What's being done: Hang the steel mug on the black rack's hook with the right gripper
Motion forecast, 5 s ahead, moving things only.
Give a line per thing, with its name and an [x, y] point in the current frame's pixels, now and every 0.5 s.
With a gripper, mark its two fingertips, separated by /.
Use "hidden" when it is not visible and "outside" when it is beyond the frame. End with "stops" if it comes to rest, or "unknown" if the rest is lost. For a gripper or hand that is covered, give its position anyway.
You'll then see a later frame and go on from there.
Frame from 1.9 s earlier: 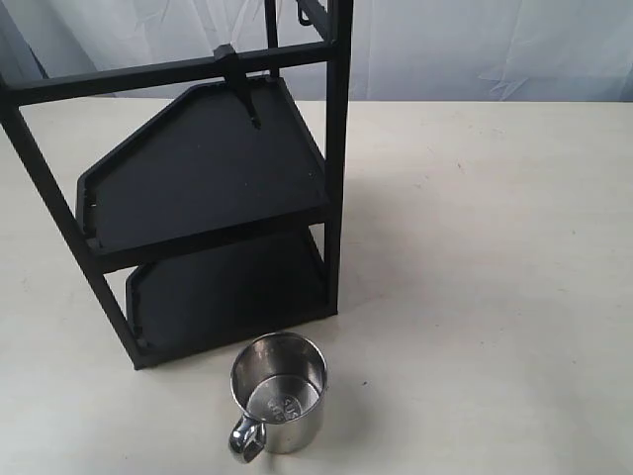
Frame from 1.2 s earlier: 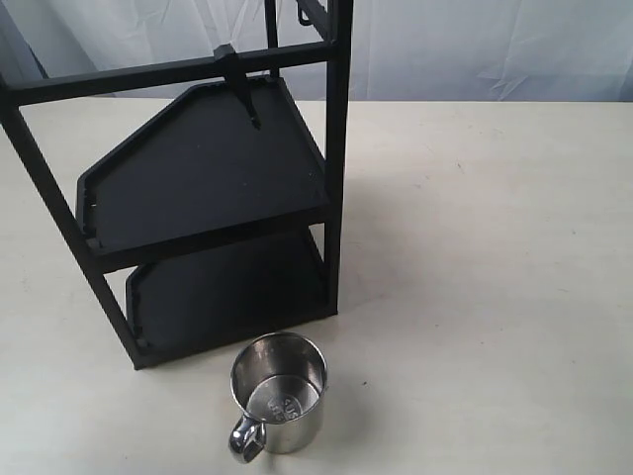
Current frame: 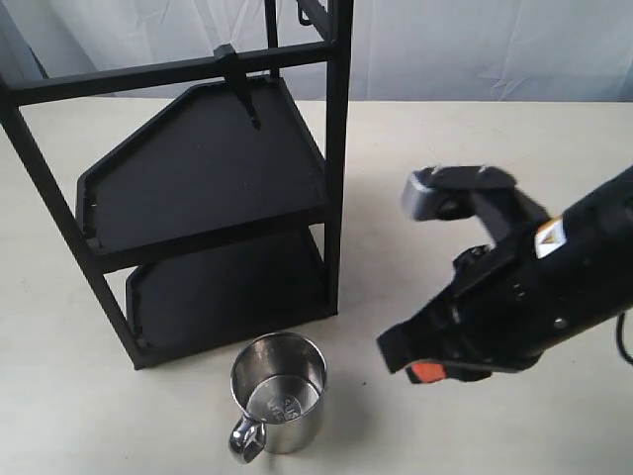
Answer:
steel mug: [279, 395] [279, 395] [279, 395] [296, 414] [288, 387] [264, 304] [275, 215] [307, 188] [327, 172] [331, 173] [336, 175]
black rack: [200, 184] [200, 184] [200, 184] [200, 184] [200, 184] [200, 184] [201, 184] [207, 185] [212, 187] [217, 190] [222, 192]
robot's right gripper: [414, 366]/[414, 366] [317, 354]/[364, 336] [307, 365]/[353, 351] [333, 371]/[336, 370] [346, 365]/[350, 364] [312, 328]/[315, 330] [357, 218]/[359, 222] [385, 198]/[386, 202] [387, 206]/[388, 210] [387, 196]/[388, 199] [388, 192]/[389, 196]

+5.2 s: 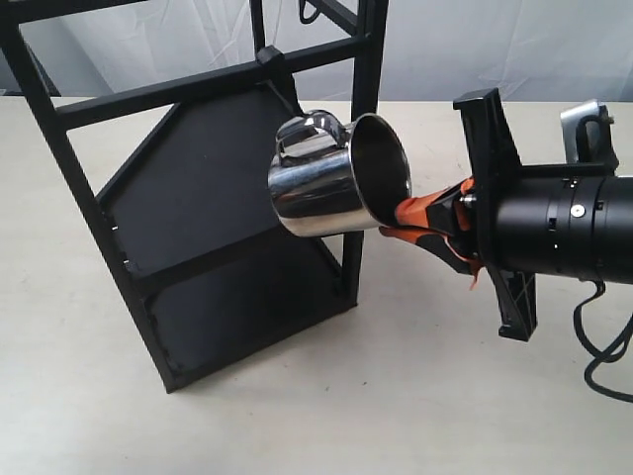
steel mug: [337, 175] [346, 169] [347, 168] [345, 169] [332, 176] [326, 182] stops
robot's right gripper: [394, 216]/[396, 220] [403, 212]/[404, 216] [404, 210]/[405, 214] [404, 210]/[405, 214] [400, 187]/[417, 242] [445, 133]/[460, 191] [509, 118]/[530, 166] [532, 138]/[568, 159] [627, 226]/outside outside outside

